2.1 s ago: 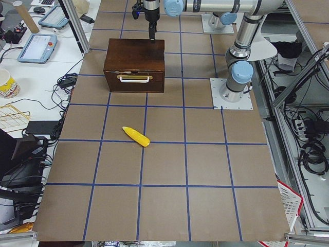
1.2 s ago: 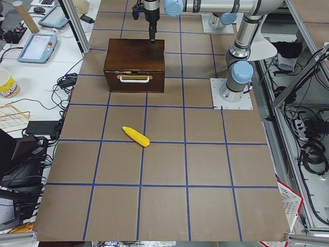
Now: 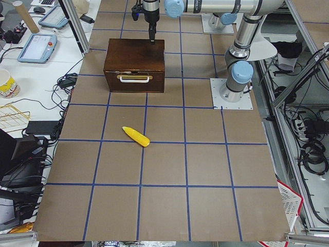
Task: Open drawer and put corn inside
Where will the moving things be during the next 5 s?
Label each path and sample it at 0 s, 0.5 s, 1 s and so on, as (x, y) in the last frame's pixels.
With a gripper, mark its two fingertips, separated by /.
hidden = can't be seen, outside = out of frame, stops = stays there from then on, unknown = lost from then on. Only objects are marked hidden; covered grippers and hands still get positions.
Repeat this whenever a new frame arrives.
robot's left gripper: (153, 44)/(155, 34) (153, 45)/(154, 35) (150, 46)/(151, 35) (148, 53)/(148, 42) (145, 67)/(145, 55) (143, 84)/(144, 70) (137, 93)/(139, 79) (136, 95)/(137, 81) stops

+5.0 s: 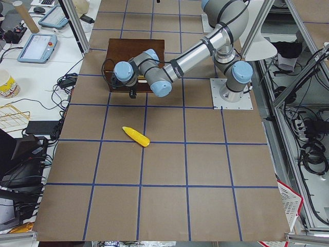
robot's left gripper: (135, 94)/(135, 80) (137, 94)/(137, 79) (137, 95)/(137, 80) (137, 96)/(137, 81) (136, 96)/(137, 82) (136, 98)/(137, 83) (135, 99)/(137, 85) (134, 101)/(136, 87) (134, 102)/(136, 88) (132, 104)/(135, 90) (131, 110)/(134, 96)

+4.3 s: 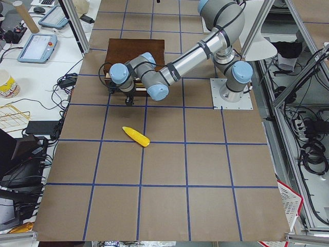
robot's left gripper: (133, 103)/(135, 89) (132, 108)/(134, 94) (131, 111)/(134, 97) (131, 113)/(134, 99) (130, 114)/(133, 99) (129, 120)/(133, 106) (131, 132)/(138, 119) (134, 139)/(142, 127) (136, 142)/(145, 130) (136, 142)/(142, 134) (135, 140)/(138, 135)

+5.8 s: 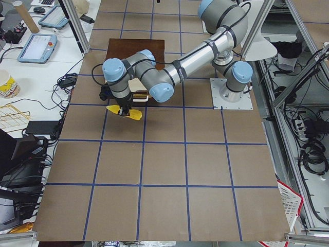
yellow corn cob: (125, 112) (123, 90) (125, 84) (128, 79) (129, 81) (129, 84) stops
robot's left gripper: (129, 116)/(130, 112) (127, 93)/(128, 90) (129, 80)/(129, 76) (133, 81)/(133, 77) (134, 85)/(134, 81) (134, 86)/(134, 83) (133, 89)/(133, 77) (133, 85)/(133, 71) (132, 78)/(132, 64) (133, 62)/(134, 50) (139, 51)/(142, 40)

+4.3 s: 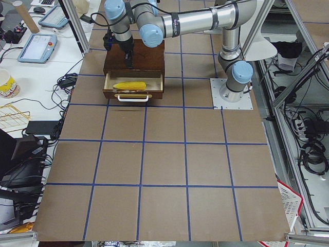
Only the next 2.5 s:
robot's left gripper: (132, 69)/(133, 56) (136, 54)/(138, 42) (145, 48)/(146, 38) (152, 46)/(153, 36) (155, 46)/(156, 36) (155, 46)/(156, 36)

